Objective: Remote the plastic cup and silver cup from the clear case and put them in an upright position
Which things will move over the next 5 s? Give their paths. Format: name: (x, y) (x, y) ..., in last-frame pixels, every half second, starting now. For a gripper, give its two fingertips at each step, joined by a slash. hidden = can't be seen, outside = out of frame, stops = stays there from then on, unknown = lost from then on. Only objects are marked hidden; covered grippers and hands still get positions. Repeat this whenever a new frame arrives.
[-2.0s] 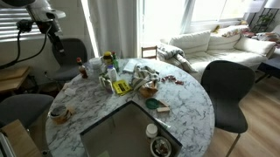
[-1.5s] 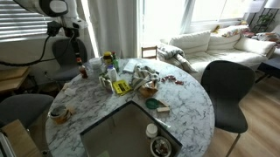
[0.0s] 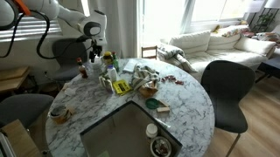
translucent plastic cup: (96, 65) (97, 65) (98, 65) (100, 64) (101, 65) (100, 65) (100, 66) (100, 66) (101, 65) (100, 63) (95, 55)
gripper: (93, 63)/(99, 57) (95, 63)/(100, 58) (96, 62)/(100, 57) (98, 59)/(99, 58) (98, 60)/(100, 58) (101, 61)/(107, 57) (97, 63)/(106, 60) (96, 64)/(105, 60) (97, 63)/(105, 60) (98, 61)/(105, 58) (93, 52)/(101, 49)

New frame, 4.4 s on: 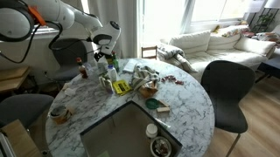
translucent plastic cup: (101, 65) (96, 57) (89, 50) (76, 49) (69, 58) (80, 72) (90, 84) (89, 88) (86, 96) stops
gripper: (98, 62)/(105, 59) (94, 54)/(102, 51) (84, 45)/(92, 41) (69, 42)/(78, 39) (60, 52)/(72, 52) (68, 70)/(80, 70) (82, 78)/(93, 75) (81, 82)/(94, 79) (78, 78)/(93, 75) (73, 80)/(89, 76) (72, 80)/(88, 77)

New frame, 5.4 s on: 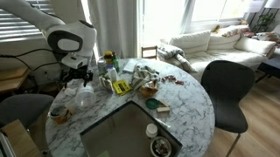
translucent plastic cup: (85, 96) (85, 97) (86, 97) (86, 96) (87, 94) (88, 92) (89, 90) (90, 89) (93, 90) stops
gripper: (66, 88)/(84, 86) (65, 94)/(83, 95) (73, 92)/(89, 95) (78, 94)/(87, 96) (82, 97)/(83, 97) (76, 96)/(77, 96) (81, 89)/(82, 88) (88, 88)/(88, 88) (92, 88)/(92, 87) (98, 87)/(98, 87) (98, 87)/(99, 86)

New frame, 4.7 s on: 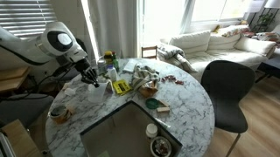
silver cup with label: (102, 67) (102, 67) (102, 67) (102, 67) (102, 67) (102, 67) (102, 67) (102, 67) (102, 67) (102, 66) (98, 56)
gripper: (98, 87)/(98, 86) (97, 89)/(98, 87) (94, 88)/(96, 82) (90, 69)/(92, 61) (89, 57)/(93, 49) (93, 59)/(98, 53) (96, 61)/(101, 55) (98, 63)/(104, 58) (99, 65)/(105, 61) (101, 64)/(106, 60) (95, 53)/(101, 49)

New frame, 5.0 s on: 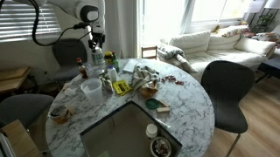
silver cup with label: (98, 56) (95, 60) (93, 63) (94, 66) (99, 71) (103, 83) (106, 92) (112, 94) (119, 95) stops
gripper: (95, 53)/(101, 49) (82, 45)/(90, 42) (77, 54)/(90, 53) (89, 62)/(102, 60) (91, 64)/(105, 62) (98, 77)/(112, 77) (101, 87)/(113, 91) (106, 89)/(116, 94) (113, 86)/(126, 92) (115, 85)/(130, 89) (104, 93)/(121, 93)

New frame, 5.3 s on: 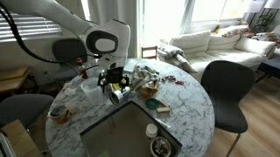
silver cup with label: (119, 95) (119, 95) (119, 95) (120, 94) (121, 92) (120, 90) (121, 90) (122, 91) (122, 90) stops
gripper: (104, 92)/(121, 93) (104, 94)/(120, 92) (110, 98)/(123, 92) (114, 96)/(125, 90) (120, 95)/(125, 92) (126, 93)/(126, 93) (121, 91)/(127, 88) (115, 94)/(127, 89) (117, 93)/(127, 89) (124, 92)/(127, 91) (130, 90)/(131, 90)

